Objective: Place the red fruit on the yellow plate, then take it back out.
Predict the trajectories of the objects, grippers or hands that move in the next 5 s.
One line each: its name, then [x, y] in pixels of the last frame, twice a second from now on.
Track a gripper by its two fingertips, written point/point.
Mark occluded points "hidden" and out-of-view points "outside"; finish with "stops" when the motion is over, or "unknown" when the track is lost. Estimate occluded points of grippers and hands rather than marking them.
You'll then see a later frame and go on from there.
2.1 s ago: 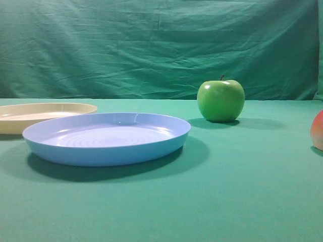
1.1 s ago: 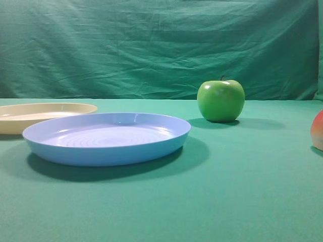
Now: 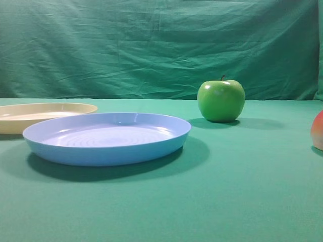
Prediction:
red fruit: [319, 130] [319, 130] [319, 130] [319, 130] [319, 130] [265, 37] hidden [52, 59] [48, 102] [45, 105] [45, 105]
black robot gripper: outside outside outside outside [319, 138]/[322, 130] [254, 43]/[282, 35] outside [40, 63]/[73, 58] [36, 78]/[83, 76] [83, 2]/[91, 6] outside

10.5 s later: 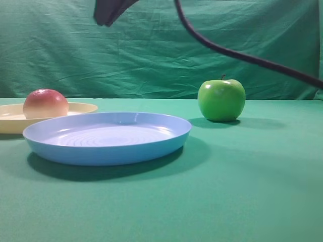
red fruit: [45, 105] [45, 105] [47, 105] hidden hidden hidden hidden [320, 98] [321, 133] stops
black robot gripper: [99, 24]/[108, 26] [39, 72]/[80, 70] [25, 106]/[71, 102] outside outside outside outside outside [303, 98]/[313, 95] [290, 23]/[295, 28] outside

